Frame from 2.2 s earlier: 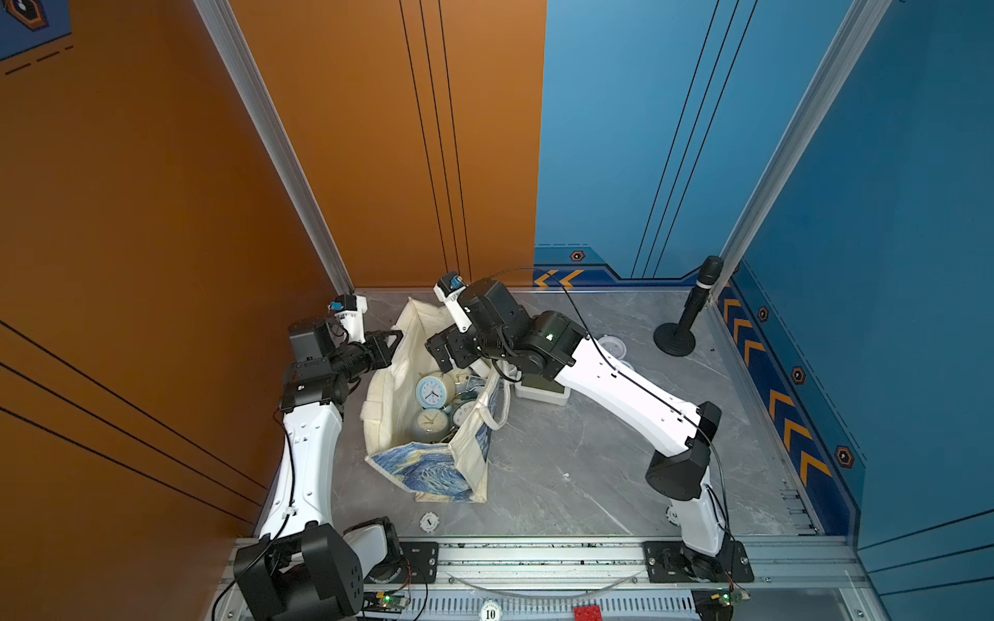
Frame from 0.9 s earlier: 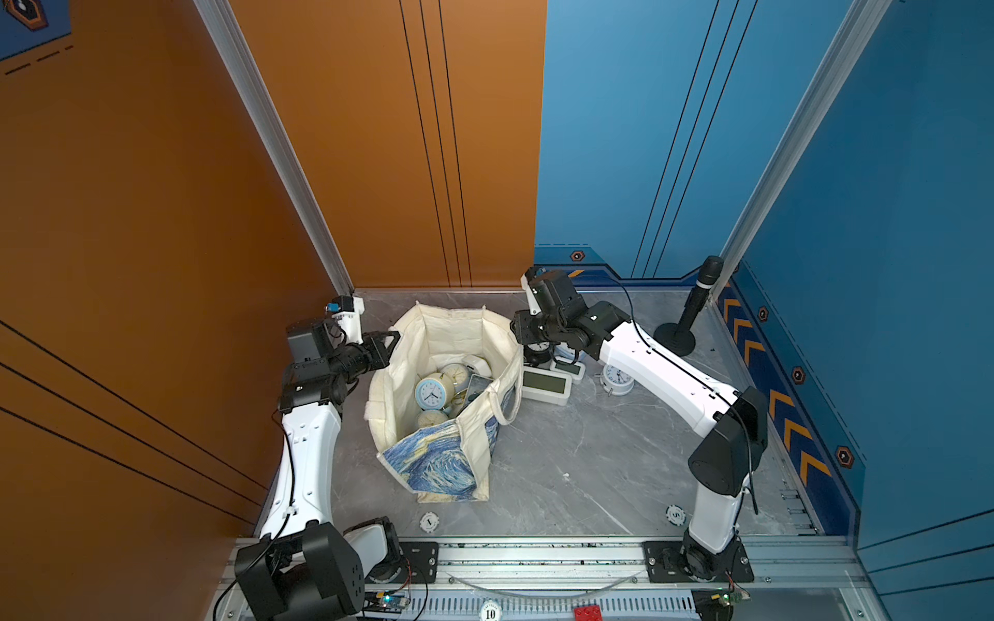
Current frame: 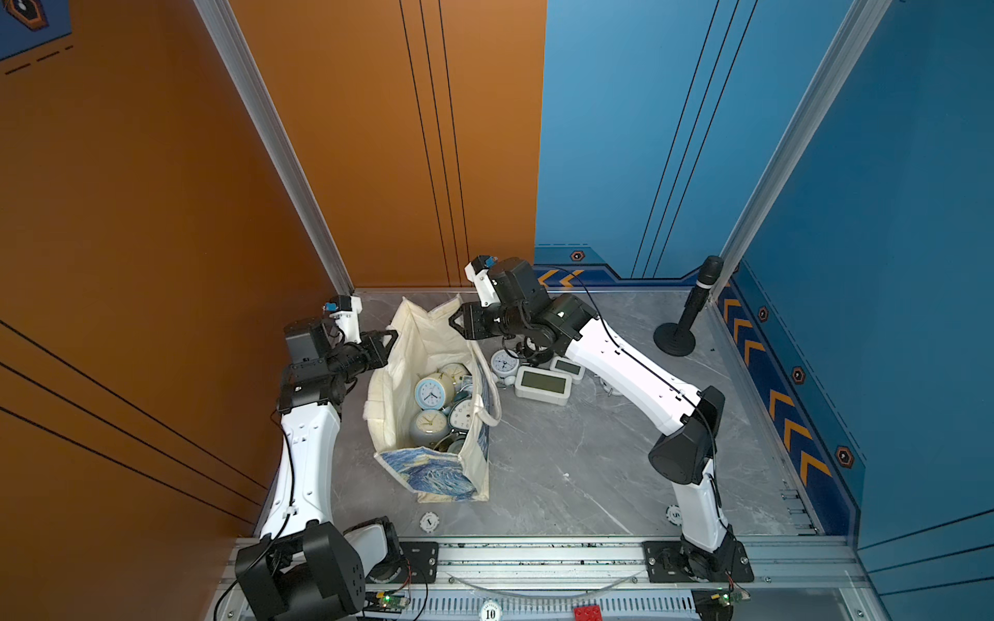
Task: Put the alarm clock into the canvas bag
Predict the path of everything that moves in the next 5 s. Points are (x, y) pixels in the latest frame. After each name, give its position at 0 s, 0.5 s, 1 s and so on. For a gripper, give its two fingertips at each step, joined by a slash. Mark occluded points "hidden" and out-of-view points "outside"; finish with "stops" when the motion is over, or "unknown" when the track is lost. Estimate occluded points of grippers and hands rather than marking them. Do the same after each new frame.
white round alarm clock: (505, 365) (505, 365) (505, 365) (505, 365) (505, 365) (508, 362) (511, 359) (532, 345) (518, 337) (475, 336) hidden
robot's right gripper: (451, 320)/(466, 319) (498, 286)/(518, 286) (513, 325)/(538, 324) (491, 361)/(525, 357) (486, 363)/(518, 359) (490, 363)/(516, 360) (495, 348)/(522, 346) (530, 338)/(559, 337) (511, 330)/(542, 324) (465, 338)/(496, 321) (421, 360)/(449, 341)

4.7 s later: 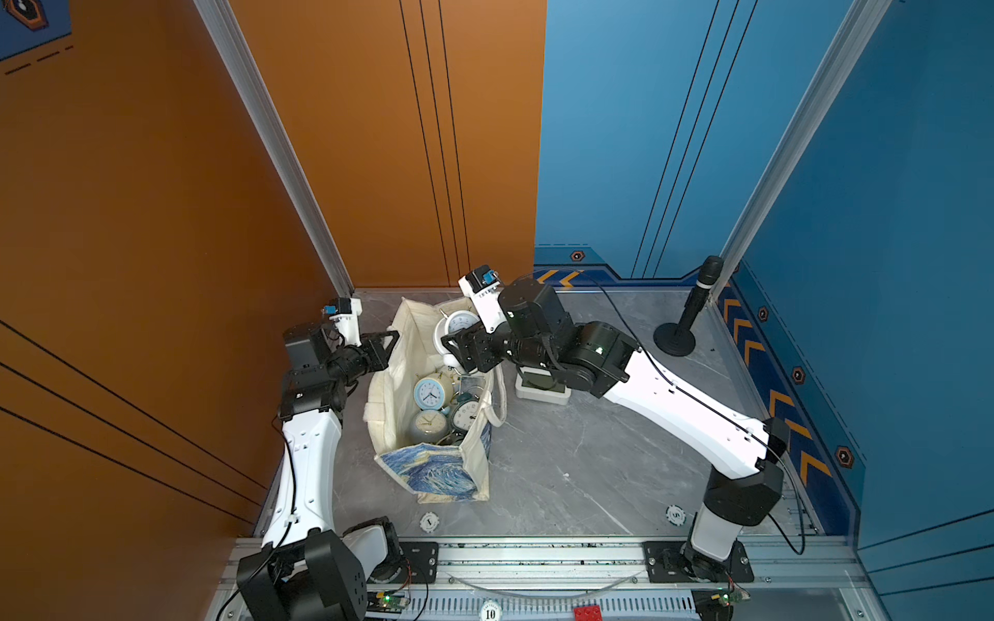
white round alarm clock: (457, 337) hidden hidden hidden hidden (453, 377) stops
robot's right gripper: (445, 340)/(475, 322) (419, 372)/(446, 354) (433, 392)/(457, 373) (434, 390)/(459, 371) (438, 388)/(470, 366) (431, 356)/(467, 334) (475, 326)/(514, 306) (540, 329)/(578, 317) (539, 367)/(571, 353) (517, 377)/(546, 364) (518, 386)/(547, 373)

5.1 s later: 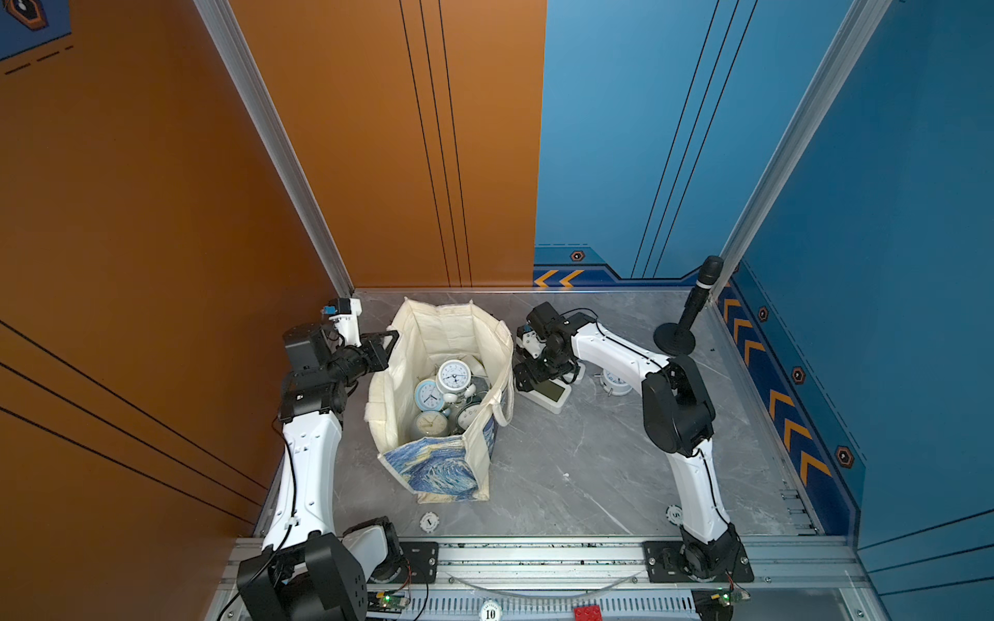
large white digital alarm clock: (544, 390) (537, 397) (537, 397) (539, 397) (543, 387) (551, 368) (538, 337) (503, 317) (472, 325) (447, 347) (436, 363)
robot's right gripper: (519, 388)/(547, 375) (517, 396)/(544, 382) (521, 399)/(547, 386) (528, 406)/(551, 394) (532, 406)/(555, 393) (538, 377)/(564, 364) (526, 343)/(555, 330) (486, 319)/(515, 309) (443, 328)/(469, 332) (414, 357)/(439, 365) (422, 356)/(446, 368)

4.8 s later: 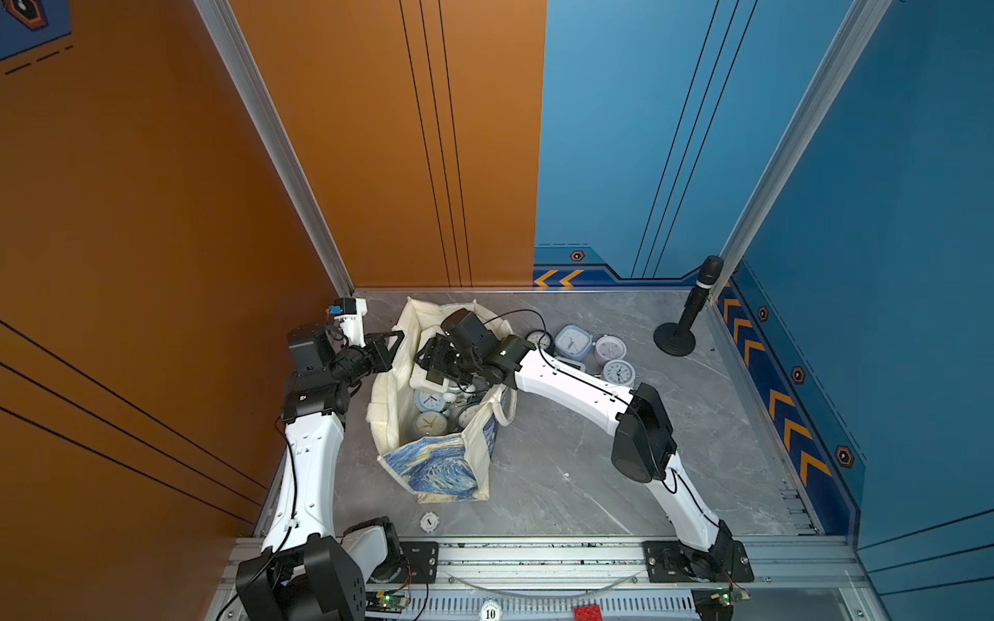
large white digital alarm clock: (432, 360) (443, 368) (444, 383) (432, 387) stops
robot's right gripper: (417, 358)/(442, 369) (434, 363)/(459, 374) (436, 359)/(469, 371) (435, 332)/(469, 342) (466, 303)/(501, 308) (523, 304)/(558, 305) (538, 319)/(571, 318) (528, 339)/(557, 331) (523, 347)/(553, 336) stops

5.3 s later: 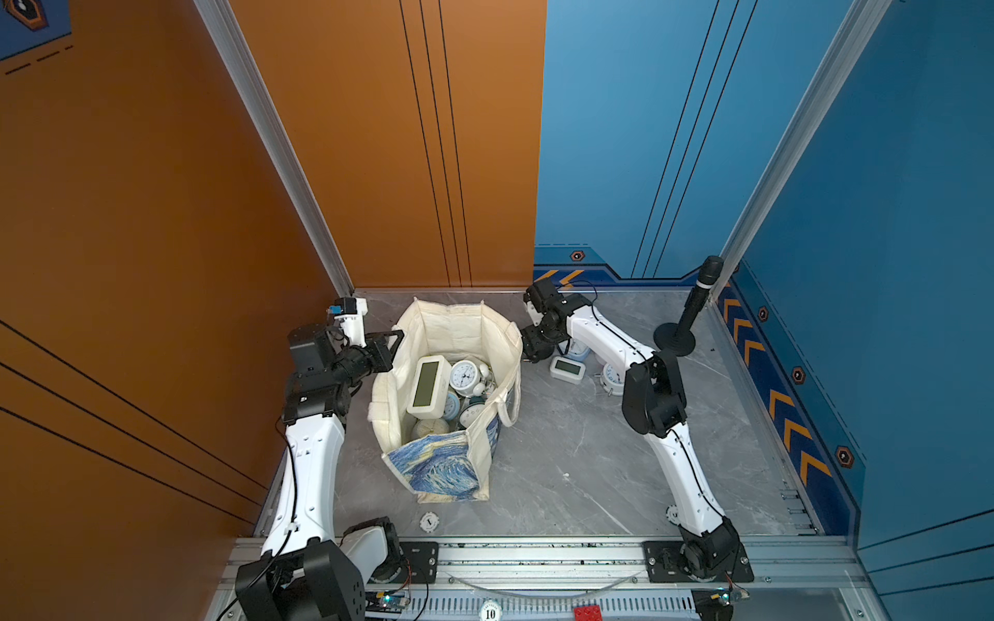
black round alarm clock: (537, 343) (540, 318) (549, 313) (509, 338) (461, 371) (440, 402) (438, 418) (442, 419) stops
robot's right gripper: (527, 346)/(552, 335) (533, 320)/(562, 309) (542, 314)/(576, 302) (503, 339)/(535, 318) (452, 381)/(480, 355) (429, 412)/(455, 387) (429, 434)/(453, 408) (433, 436)/(459, 405) (434, 415)/(463, 381) (440, 393)/(472, 358) (482, 347)/(519, 317)

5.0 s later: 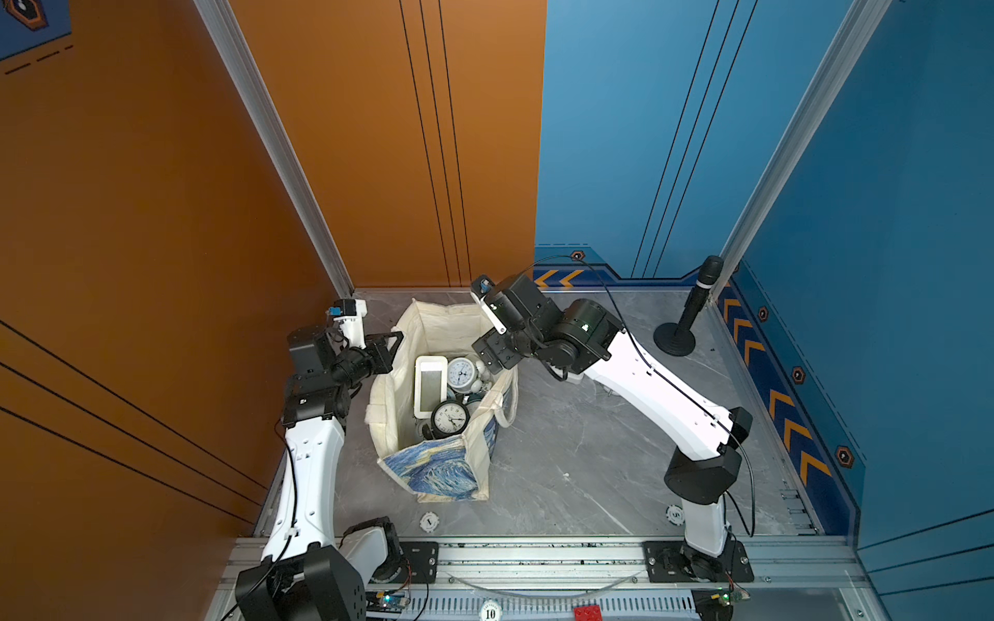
black round alarm clock: (449, 419) (454, 419) (458, 421) (459, 424) (449, 434) (438, 442) (433, 444) stops
robot's right gripper: (483, 347)/(519, 317) (533, 342)/(570, 321) (548, 346)/(582, 334) (536, 352)/(551, 348) (474, 350)/(475, 350) (442, 361)/(443, 361) (468, 327)/(483, 327) (534, 317)/(557, 317) (554, 359)/(581, 352) (555, 369)/(585, 360) (548, 375)/(575, 365)

